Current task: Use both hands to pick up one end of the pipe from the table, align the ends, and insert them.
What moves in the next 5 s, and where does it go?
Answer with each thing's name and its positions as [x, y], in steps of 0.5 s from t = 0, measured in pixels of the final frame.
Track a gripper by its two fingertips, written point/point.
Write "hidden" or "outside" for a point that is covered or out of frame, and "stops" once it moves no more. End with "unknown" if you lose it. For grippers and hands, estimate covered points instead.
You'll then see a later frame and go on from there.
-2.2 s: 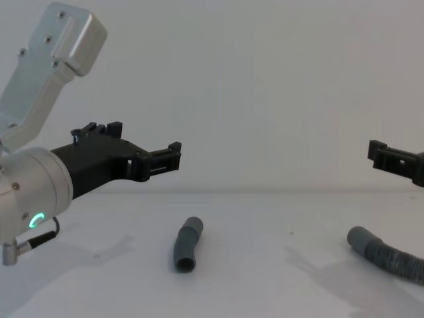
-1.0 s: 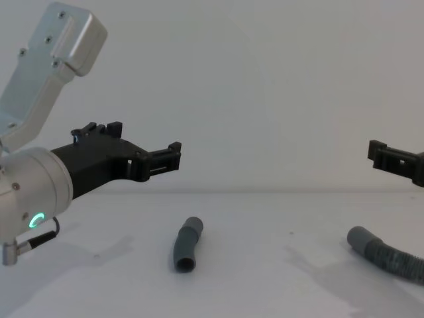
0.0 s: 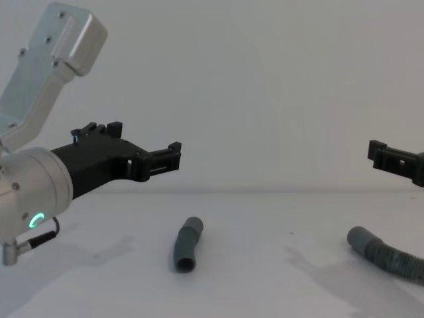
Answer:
robot's left gripper: [122, 127]/[177, 150] [125, 137]/[180, 157] [133, 165]/[188, 178] [140, 191]/[194, 202] [153, 208]/[205, 219] [159, 222]/[210, 234] [159, 235]/[210, 246] [158, 234]/[208, 246] stops
robot's right gripper: [372, 144]/outside [368, 153]/outside [372, 175]/outside [375, 193]/outside [373, 213]/[423, 195] [373, 221]/[423, 202] [369, 237]/[416, 213] [368, 249]/[413, 223] [368, 253]/[412, 227] [363, 261]/[407, 234] [361, 265]/[405, 238]

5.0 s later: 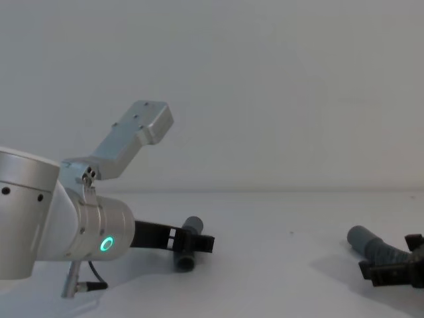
gray hose with white connector: [187, 242] [187, 242] [187, 242] [185, 242] [178, 241] [181, 236] [190, 223] [208, 203] [222, 189] [230, 176] [229, 173]
gray corrugated hose: [394, 259] [394, 259] [391, 263] [388, 264] [388, 264] [388, 254] [390, 229] [396, 186] [396, 166] [389, 174] [378, 177]
robot's left gripper: [157, 230]/[207, 244] [157, 230]/[207, 244] [157, 230]/[207, 244] [164, 232]/[201, 242] [174, 235]/[189, 239] [175, 234]/[190, 238] [188, 217]/[202, 223] [209, 196]/[221, 205] [226, 182]/[235, 194] [237, 166]/[242, 181] [238, 162]/[241, 178]
robot's right gripper: [361, 265]/[405, 238] [365, 262]/[397, 243] [378, 256]/[388, 249] [382, 254]/[387, 251] [382, 254]/[387, 251] [382, 253]/[387, 250] [387, 221]/[392, 218] [404, 179]/[409, 175] [407, 166]/[411, 160] [403, 177]/[406, 169] [389, 175]/[390, 167]

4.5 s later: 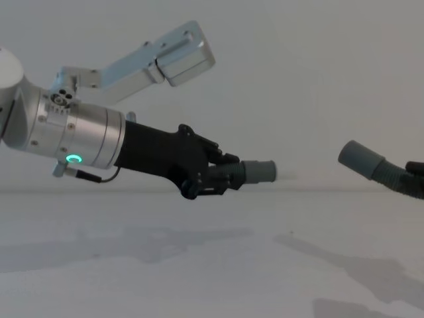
gray corrugated hose: [389, 174] [378, 177] [367, 180] [361, 178] [361, 177] [368, 177] [368, 179] [366, 179] [362, 181] [357, 179] [354, 177]
robot's right gripper: [403, 177]/[406, 169] [389, 175]/[390, 167] [366, 179]/[366, 171] [352, 176]/[352, 168] [356, 177]/[356, 169] [365, 178]/[365, 170] [364, 180]/[364, 172] [362, 179]/[361, 172] [357, 182]/[356, 175] [350, 179]/[350, 172] [345, 176]/[345, 169]

